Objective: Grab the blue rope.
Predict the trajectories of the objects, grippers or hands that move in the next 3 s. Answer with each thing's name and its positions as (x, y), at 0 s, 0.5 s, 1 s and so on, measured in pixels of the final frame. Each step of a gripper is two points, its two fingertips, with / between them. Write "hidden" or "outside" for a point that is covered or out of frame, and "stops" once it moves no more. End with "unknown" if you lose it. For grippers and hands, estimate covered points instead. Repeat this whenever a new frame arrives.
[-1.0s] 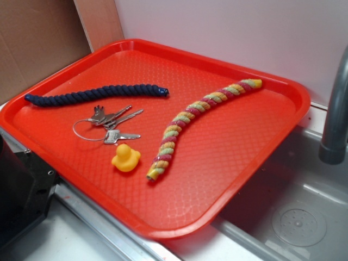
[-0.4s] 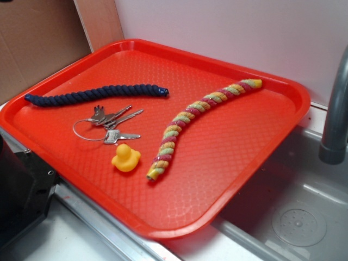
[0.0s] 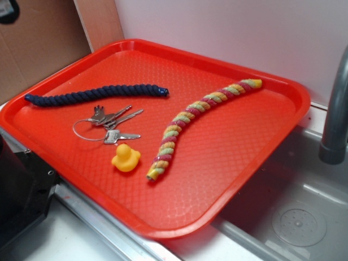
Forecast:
dark blue rope: (97, 94) (97, 94) (97, 94) (96, 91) (86, 76) (76, 61) (70, 52)
robot's right gripper: outside/(14, 15) (53, 42)/(59, 62) (85, 73)/(90, 93) (102, 86)/(105, 106) (104, 88)/(107, 100) (81, 75)/(87, 82) (67, 32)/(78, 36)

